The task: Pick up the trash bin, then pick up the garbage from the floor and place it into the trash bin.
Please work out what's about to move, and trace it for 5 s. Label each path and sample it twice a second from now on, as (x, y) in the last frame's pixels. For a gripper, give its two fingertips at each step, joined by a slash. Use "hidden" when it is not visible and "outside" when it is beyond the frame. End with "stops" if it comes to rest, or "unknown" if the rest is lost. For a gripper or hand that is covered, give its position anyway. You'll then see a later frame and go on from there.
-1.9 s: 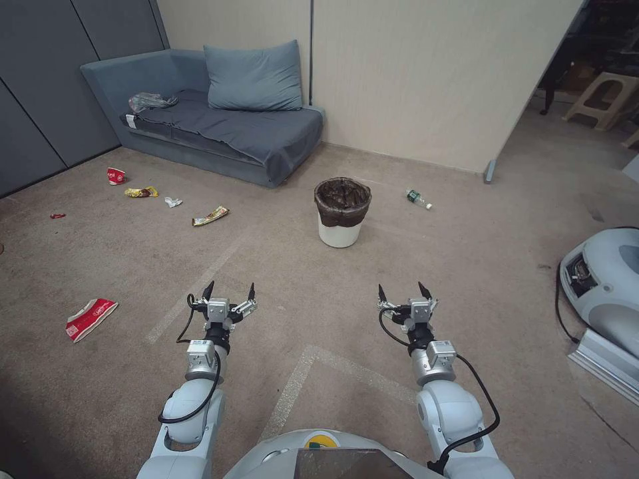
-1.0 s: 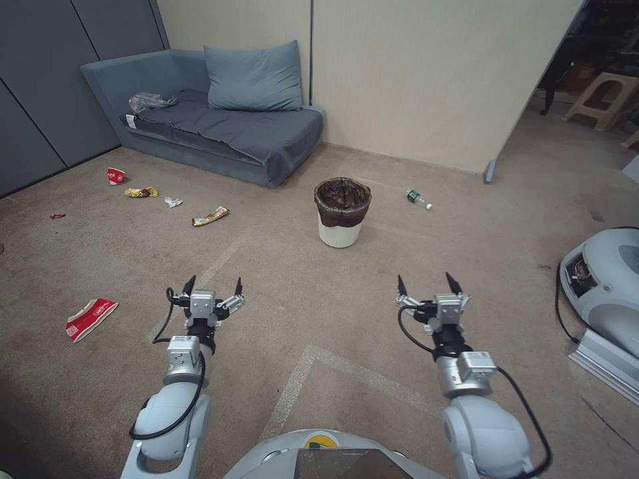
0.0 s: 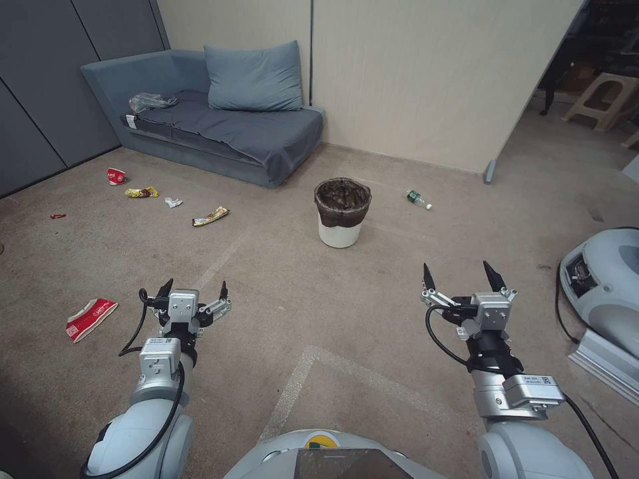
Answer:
white trash bin with black liner: (341, 212) (342, 221) (349, 255) (356, 290) (358, 304) stops
clear plastic bottle with green label: (418, 200) (422, 207) (436, 231) (449, 256) (454, 265) stops
long colorful snack wrapper: (211, 217) (207, 226) (193, 255) (180, 285) (175, 296) stops
robot's left gripper: (173, 280)/(225, 281) (179, 279)/(230, 281) (185, 278)/(235, 282) (185, 277)/(235, 281) (185, 278)/(235, 281) (185, 278)/(235, 281) (185, 278)/(235, 281) (185, 278)/(235, 281) (213, 274)/(258, 277) (218, 276)/(263, 278) (251, 271)/(289, 275)

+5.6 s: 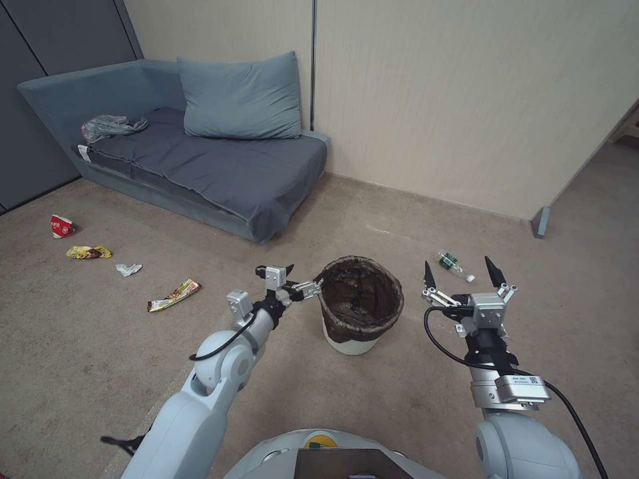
white trash bin with black liner: (358, 304) (358, 304) (358, 304) (357, 304) (355, 304) (354, 305) (349, 312) (346, 309) (325, 303) (295, 294) (286, 291)
robot's left gripper: (295, 269)/(326, 275) (305, 269)/(334, 271) (306, 276)/(334, 277) (301, 279)/(329, 279) (305, 288)/(332, 288) (312, 291)/(326, 290) (325, 297)/(326, 297) (323, 309)/(325, 309) (300, 293)/(301, 293) (243, 265)/(243, 265) (236, 265)/(236, 265)

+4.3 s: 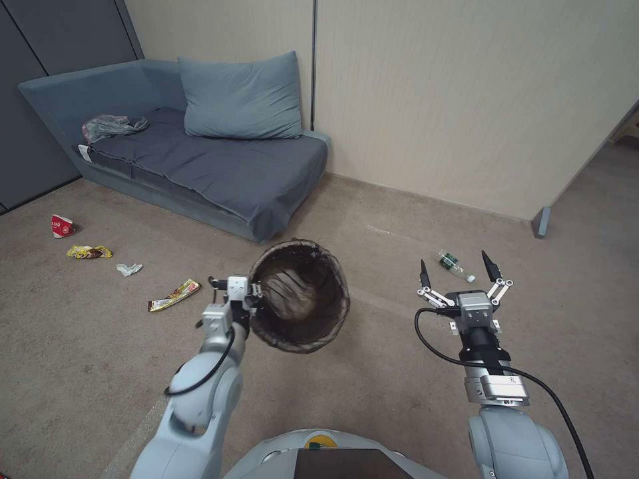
white trash bin with black liner: (299, 295) (290, 293) (283, 291) (285, 292) (287, 292) (289, 294) (290, 298) (289, 304) (289, 306) (290, 311) (291, 319)
clear plastic bottle with green label: (454, 265) (454, 265) (455, 267) (464, 282) (483, 315) stops
long colorful snack wrapper: (175, 296) (175, 296) (174, 299) (165, 317) (149, 357) stops
robot's left gripper: (260, 270)/(260, 270) (237, 266)/(238, 266) (235, 264)/(235, 264) (239, 264)/(239, 264) (241, 265)/(241, 265) (244, 266)/(244, 266) (247, 270)/(247, 270) (246, 278)/(246, 278) (248, 277)/(248, 277) (248, 280)/(248, 280) (252, 289)/(252, 289)
robot's right gripper: (484, 254)/(425, 261) (490, 252)/(430, 255) (494, 254)/(434, 255) (499, 255)/(439, 255) (499, 255)/(439, 255) (500, 252)/(439, 254) (525, 237)/(467, 235) (538, 233)/(489, 239) (551, 229)/(499, 234) (557, 264)/(510, 269) (546, 283)/(506, 290)

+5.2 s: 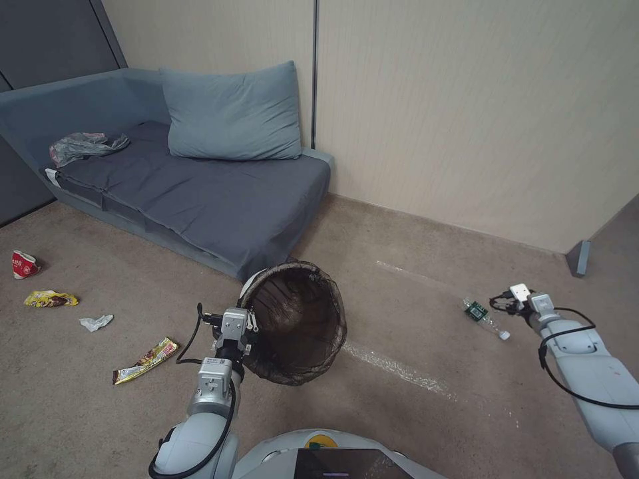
white trash bin with black liner: (292, 322) (290, 331) (288, 337) (288, 336) (287, 338) (285, 339) (285, 337) (285, 335) (292, 336) (304, 337) (312, 336)
clear plastic bottle with green label: (485, 318) (485, 318) (485, 318) (485, 318) (483, 319) (471, 324) (460, 325) (458, 324) (424, 311) (366, 290) (318, 277)
robot's left gripper: (251, 292)/(252, 292) (250, 299)/(250, 299) (249, 305)/(249, 305) (249, 305)/(250, 305) (249, 305)/(250, 305) (247, 306)/(248, 306) (248, 306)/(248, 306) (248, 305)/(248, 305) (250, 306)/(250, 306) (258, 308)/(258, 308) (276, 307)/(276, 307)
robot's right gripper: (535, 289)/(499, 297) (519, 300)/(486, 308) (515, 301)/(482, 306) (504, 305)/(473, 311) (506, 311)/(474, 315) (482, 318)/(452, 318) (458, 319)/(439, 319) (455, 323)/(446, 323) (461, 312)/(452, 311) (440, 242)/(431, 242) (291, 273)/(282, 283)

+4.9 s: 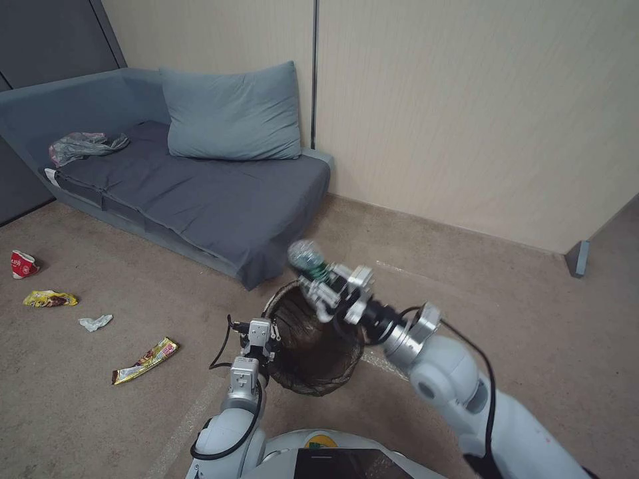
white trash bin with black liner: (313, 337) (311, 333) (310, 328) (300, 328) (290, 327) (283, 321) (281, 319) (282, 325) stops
clear plastic bottle with green label: (319, 273) (312, 293) (305, 312) (288, 325) (271, 337) (268, 333) (269, 332) (270, 341) (268, 344) stops
long colorful snack wrapper: (147, 361) (147, 361) (147, 361) (147, 361) (147, 361) (147, 361) (152, 357) (185, 334) hidden hidden hidden
robot's left gripper: (274, 307)/(274, 307) (276, 307)/(276, 307) (270, 302)/(271, 302) (269, 301)/(269, 301) (256, 303)/(256, 303) (243, 295)/(243, 295) (240, 296)/(240, 296) (239, 303)/(240, 303) stops
robot's right gripper: (306, 256)/(297, 265) (283, 294)/(275, 303) (296, 298)/(282, 312) (306, 292)/(277, 323) (358, 238)/(319, 263) (466, 273)/(413, 274) (461, 279)/(410, 279) (464, 276)/(413, 276) (462, 271)/(411, 271) stops

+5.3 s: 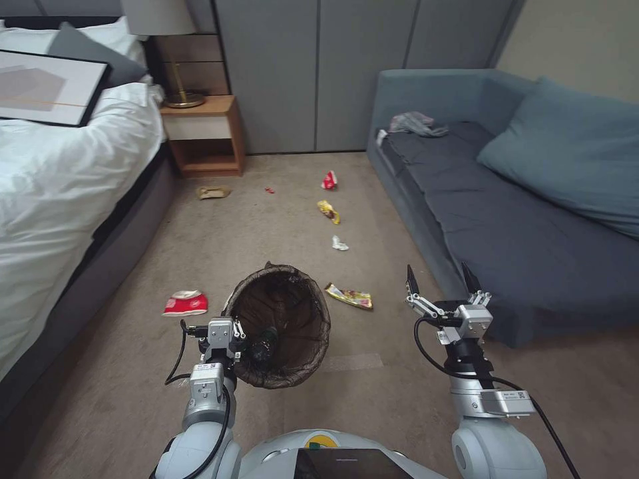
long colorful snack wrapper: (348, 297) (361, 300) (371, 304) (377, 332) (378, 339) stops
robot's right gripper: (463, 266)/(411, 268) (465, 264)/(413, 266) (467, 264)/(415, 266) (462, 262)/(410, 267) (455, 257)/(402, 266) (448, 255)/(397, 267) (402, 279)/(375, 301) (405, 304)/(385, 325) (396, 319)/(380, 344) (400, 323)/(384, 347) (391, 334)/(378, 349)

